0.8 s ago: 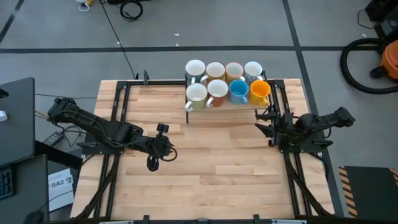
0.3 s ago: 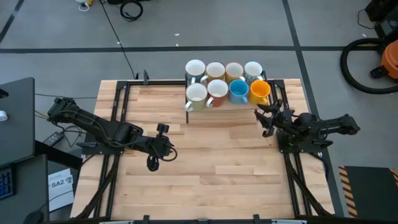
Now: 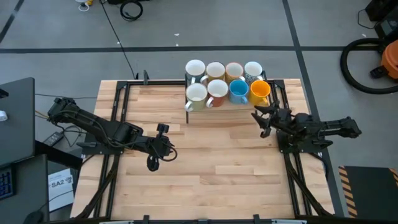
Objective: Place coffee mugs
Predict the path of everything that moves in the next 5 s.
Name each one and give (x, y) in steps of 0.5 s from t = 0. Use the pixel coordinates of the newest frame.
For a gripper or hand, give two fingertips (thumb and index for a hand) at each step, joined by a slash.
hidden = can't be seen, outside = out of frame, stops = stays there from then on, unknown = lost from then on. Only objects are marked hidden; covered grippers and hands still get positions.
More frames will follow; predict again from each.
robot's left gripper: (174, 146)/(173, 151) (174, 146)/(173, 151) (183, 147)/(182, 153) (190, 129)/(190, 136) (170, 114)/(171, 120) (162, 118)/(163, 124) (158, 121)/(159, 127) (159, 123)/(159, 128) (158, 123)/(158, 128) (156, 128)/(157, 133) (156, 131)/(156, 136)
robot's right gripper: (252, 112)/(255, 105) (246, 129)/(247, 122) stops

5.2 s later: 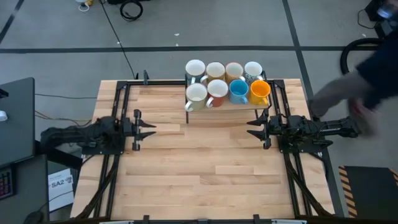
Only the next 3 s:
hand on the left: outside outside outside outside (15, 217)/(24, 213) (19, 220)/(28, 216) (24, 223)/(31, 218)
hand on the right: (357, 107)/(359, 113) (294, 63)/(296, 68) (252, 45)/(253, 51) (210, 27)/(210, 33) (165, 13)/(164, 18) (104, 11)/(102, 17) (42, 9)/(41, 15)

